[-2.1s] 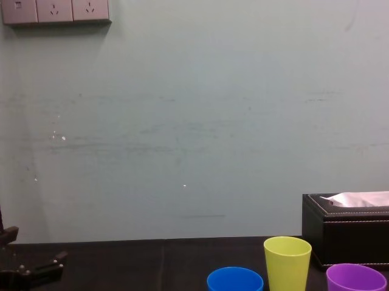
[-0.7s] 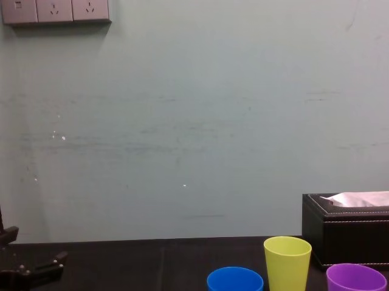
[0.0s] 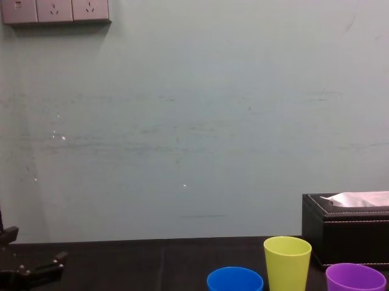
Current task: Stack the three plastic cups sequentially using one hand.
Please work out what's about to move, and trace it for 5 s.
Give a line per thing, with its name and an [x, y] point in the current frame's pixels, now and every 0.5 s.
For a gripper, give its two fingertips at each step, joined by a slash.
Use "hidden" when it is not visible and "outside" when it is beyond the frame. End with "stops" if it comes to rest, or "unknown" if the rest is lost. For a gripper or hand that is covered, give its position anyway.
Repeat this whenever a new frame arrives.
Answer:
purple plastic cup: [355, 280] [356, 280] [357, 279] [354, 272] [350, 264] [345, 254] [336, 231] [325, 210] [308, 202] [299, 204] [292, 207]
right gripper: outside outside outside outside outside [316, 264]/[344, 248] [307, 238]/[336, 226] [297, 215]/[325, 205] [281, 207]/[309, 197] [273, 209]/[300, 198] [268, 213]/[294, 201]

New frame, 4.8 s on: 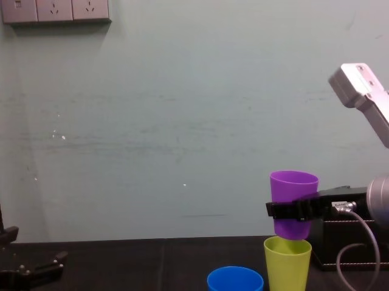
purple plastic cup: [294, 204] [291, 212] [289, 215] [288, 225] [287, 240] [287, 258] stops
right gripper: [269, 209]/[295, 198] [266, 218]/[292, 206] [265, 221]/[291, 209] [263, 227]/[291, 214] [261, 231]/[293, 217] [259, 233]/[300, 218] [260, 206]/[303, 194] [272, 207]/[314, 193] [301, 265]/[339, 241] outside outside

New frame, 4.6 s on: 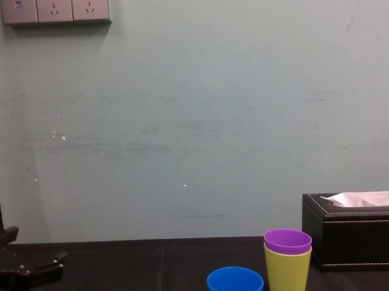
right gripper: outside outside outside [255, 290]/[298, 290] [251, 290]/[295, 290] [246, 290]/[291, 290] [239, 290]/[284, 290] [236, 290]/[282, 290] [229, 290]/[275, 290] [223, 290]/[269, 290] [218, 290]/[264, 290]

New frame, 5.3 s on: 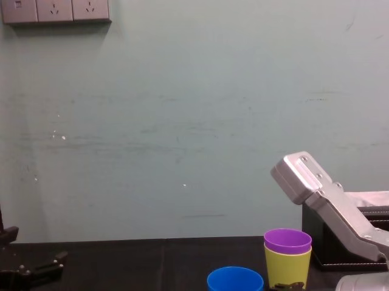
blue plastic cup: [235, 282] [235, 282] [234, 281] [235, 280] [236, 279] [245, 242] [264, 185] [276, 189] [283, 200] [285, 206] [287, 216]
right gripper: [216, 290]/[261, 290] [215, 290]/[253, 290] [213, 290]/[245, 290] [213, 290]/[242, 290] [214, 290]/[243, 290] [221, 253]/[247, 236] [239, 192]/[266, 181] [253, 195]/[278, 184] [259, 206]/[284, 194] [262, 212]/[287, 199] [263, 219]/[289, 206]

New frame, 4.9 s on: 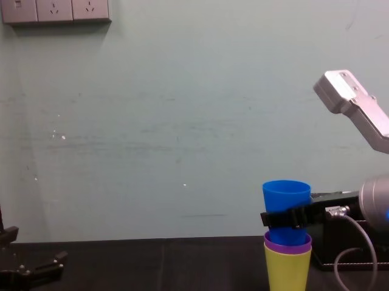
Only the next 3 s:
blue plastic cup: [287, 213] [287, 228] [288, 253] stops
right gripper: [263, 219]/[288, 206] [261, 220]/[292, 206] [258, 221]/[299, 206] [279, 219]/[323, 205] [296, 220]/[343, 206] [299, 232]/[347, 216] [302, 244]/[351, 227]

